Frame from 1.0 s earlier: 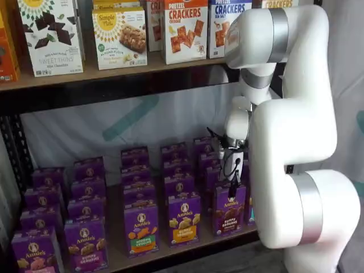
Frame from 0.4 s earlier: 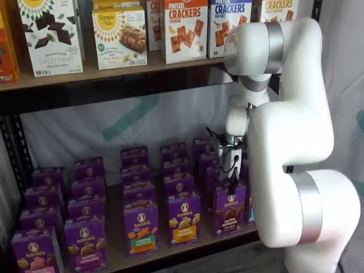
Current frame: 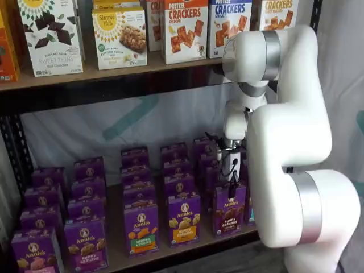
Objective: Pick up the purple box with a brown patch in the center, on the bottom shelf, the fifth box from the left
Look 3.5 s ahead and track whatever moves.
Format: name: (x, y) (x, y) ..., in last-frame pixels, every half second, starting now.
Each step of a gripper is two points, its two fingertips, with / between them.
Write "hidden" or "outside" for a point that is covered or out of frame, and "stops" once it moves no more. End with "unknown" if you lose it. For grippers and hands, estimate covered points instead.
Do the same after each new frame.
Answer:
robot gripper: (231, 198)/(226, 188) (232, 204)/(226, 193) (233, 208)/(226, 197) (231, 207)/(226, 198) (230, 207)/(226, 200) (228, 207)/(226, 201) stops

